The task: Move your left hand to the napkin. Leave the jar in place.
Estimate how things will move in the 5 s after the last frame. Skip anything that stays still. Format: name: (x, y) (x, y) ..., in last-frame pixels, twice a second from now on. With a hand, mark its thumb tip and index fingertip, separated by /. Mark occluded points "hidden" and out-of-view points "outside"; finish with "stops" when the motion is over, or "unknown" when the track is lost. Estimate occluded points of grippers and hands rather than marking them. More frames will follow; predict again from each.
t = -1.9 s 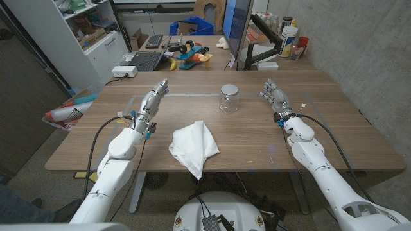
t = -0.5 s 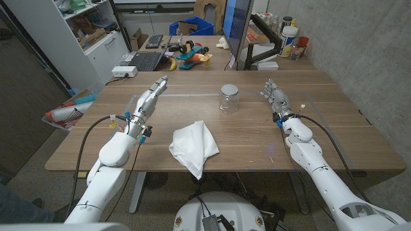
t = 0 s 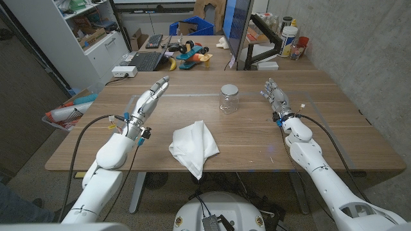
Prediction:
left robot hand: (167, 85)/(168, 76) (169, 87)/(168, 79) (172, 90)/(171, 81) (177, 94)/(175, 84) (184, 98)/(182, 87) (189, 102)/(186, 90) (192, 105)/(188, 92) (193, 108)/(189, 95) (195, 113)/(190, 99) (197, 119)/(193, 103) (200, 123)/(195, 106)
right robot hand: (267, 82)/(270, 78) (266, 81)/(269, 78) (266, 81)/(269, 77) (266, 80)/(269, 76) (266, 79)/(269, 75) (265, 78)/(269, 74) (264, 77)/(267, 74) stops

